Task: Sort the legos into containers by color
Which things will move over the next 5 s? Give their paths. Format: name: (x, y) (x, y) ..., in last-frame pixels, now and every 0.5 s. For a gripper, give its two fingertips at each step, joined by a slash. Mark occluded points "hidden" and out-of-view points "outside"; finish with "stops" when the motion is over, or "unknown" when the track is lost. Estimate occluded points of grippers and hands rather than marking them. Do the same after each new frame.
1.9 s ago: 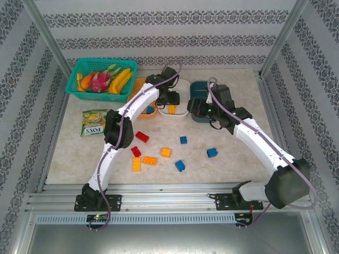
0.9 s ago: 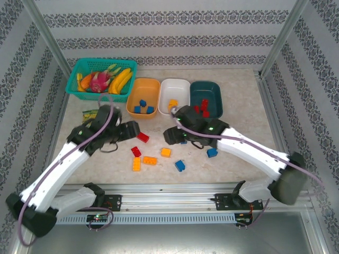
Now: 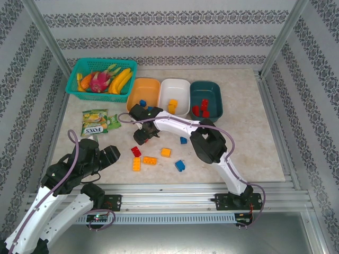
long red lego brick: (142, 137) (143, 136) hidden hidden hidden (213, 111) (213, 111) (213, 111) (213, 111) (213, 111) hidden
robot's left gripper: (105, 159)/(117, 152) (106, 158)/(119, 151) (129, 129)/(142, 126) (166, 110)/(179, 108) (175, 102)/(187, 100) (173, 103)/(186, 101) (148, 121)/(162, 118) (127, 163)/(141, 161) (130, 168)/(141, 168) (132, 167)/(139, 168) (137, 146)/(143, 147)
robot's right gripper: (141, 140)/(151, 133) (143, 138)/(147, 135) (161, 109)/(166, 108) (207, 100)/(212, 101) (210, 108)/(216, 108) (209, 110)/(218, 110) (198, 96)/(208, 96) (171, 157)/(180, 151) (170, 159)/(179, 153) (170, 159)/(179, 153) (177, 126)/(188, 124)

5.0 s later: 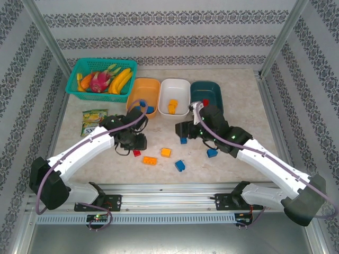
long orange lego brick: hidden (172, 112) (177, 109) (181, 108) (182, 108) (182, 108) (182, 108) (182, 108) (182, 108) hidden hidden
blue lego brick: (212, 152) (212, 152) (212, 152) (212, 152) (212, 152) (211, 152) (209, 147) hidden (145, 101) stops
robot's left gripper: (137, 147)/(143, 147) (169, 116)/(174, 115) (178, 110)/(183, 110) (173, 110)/(184, 109) (165, 103)/(178, 102) (150, 136)/(163, 136) (145, 131)/(159, 129) (125, 112)/(137, 103) (124, 113)/(135, 103) stops
robot's right gripper: (176, 127)/(187, 124) (188, 104)/(198, 107) (196, 99)/(205, 105) (198, 106)/(207, 112) (211, 139)/(221, 148) (209, 146)/(215, 156) (208, 145)/(211, 149) (161, 109)/(165, 110) (146, 101)/(150, 101) (146, 99)/(151, 99) (145, 100)/(154, 100)

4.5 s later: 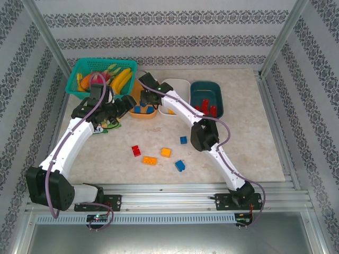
short red lego brick: (136, 151) (136, 151) (136, 151) (136, 151) hidden hidden hidden hidden hidden (202, 97) (200, 99)
robot's left gripper: (123, 114)/(135, 105) (123, 114)/(134, 105) (121, 118)/(133, 109) (121, 147)/(134, 142) (117, 159)/(130, 153) (100, 173)/(111, 164) (99, 175)/(110, 166) (103, 172)/(114, 163) (139, 130)/(150, 124) (178, 105)/(190, 100) (185, 98)/(197, 95)
robot's right gripper: (146, 99)/(151, 99) (145, 100)/(154, 100) (147, 84)/(156, 85) (176, 121)/(186, 120) (167, 148)/(177, 145) (135, 155)/(149, 150) (135, 155)/(145, 151) (137, 150)/(142, 148) (175, 103)/(181, 103) (199, 99)/(204, 100) (198, 99)/(202, 102)

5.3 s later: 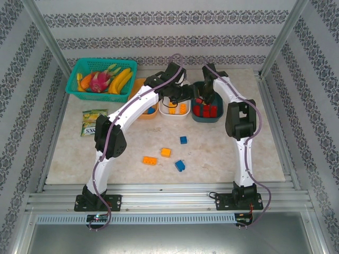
small blue lego brick: (183, 140) (183, 140) (183, 140) (183, 140) hidden hidden hidden hidden hidden (148, 96) (148, 96)
robot's left gripper: (184, 100)/(196, 96) (174, 109)/(186, 107) (170, 132)/(183, 132) (178, 137)/(190, 137) (179, 143)/(187, 143) (177, 139)/(183, 139) (151, 106)/(157, 105) (143, 97)/(148, 96) (144, 95)/(149, 94) (142, 95)/(152, 93) (130, 100)/(143, 96)
robot's right gripper: (196, 99)/(202, 103) (200, 87)/(208, 92) (198, 132)/(209, 134) (199, 148)/(210, 149) (200, 150)/(210, 151) (199, 151)/(209, 152) (184, 143)/(194, 143) (165, 113)/(175, 116) (164, 106)/(173, 109) (168, 119)/(179, 120) (161, 146)/(174, 143)

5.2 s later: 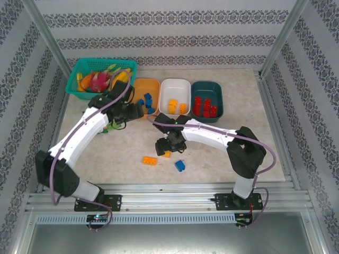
square orange lego brick: (166, 152) (166, 152) (165, 152) (170, 127) (174, 102) (175, 98) stops
robot's left gripper: (127, 118)/(140, 114) (119, 135)/(133, 131) (121, 136)/(135, 132) (136, 120)/(148, 115) (146, 103)/(157, 98) (147, 104)/(158, 99) (145, 115)/(157, 111) (153, 139)/(166, 134) (163, 160)/(177, 154) (173, 169)/(185, 163) (181, 161)/(187, 159)
robot's right gripper: (162, 152)/(176, 149) (159, 151)/(172, 152) (162, 153)/(169, 154) (170, 109)/(177, 111) (173, 95)/(180, 97) (172, 98)/(179, 100) (172, 91)/(182, 94) (180, 118)/(192, 119) (196, 153)/(207, 153) (201, 164)/(214, 163) (202, 166)/(214, 165)

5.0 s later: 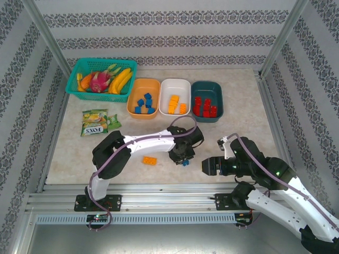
blue lego brick: (184, 161) (170, 132) (157, 102) (153, 89) (153, 92) stops
robot's left gripper: (181, 161)/(187, 159) (160, 110)/(165, 107) (148, 92)/(153, 89) (150, 90)/(155, 87) (148, 92)/(156, 87) (142, 87)/(153, 81) (123, 146)/(135, 138) (108, 171)/(120, 162) (109, 175)/(120, 166) (110, 175)/(120, 166) (121, 161)/(132, 153)
robot's right gripper: (202, 166)/(214, 164) (185, 146)/(198, 146) (172, 109)/(184, 113) (166, 104)/(177, 109) (165, 103)/(176, 107) (162, 121)/(174, 119) (158, 156)/(167, 145) (151, 166)/(158, 154) (148, 164)/(154, 153) (150, 163)/(153, 156) (153, 143)/(157, 139)

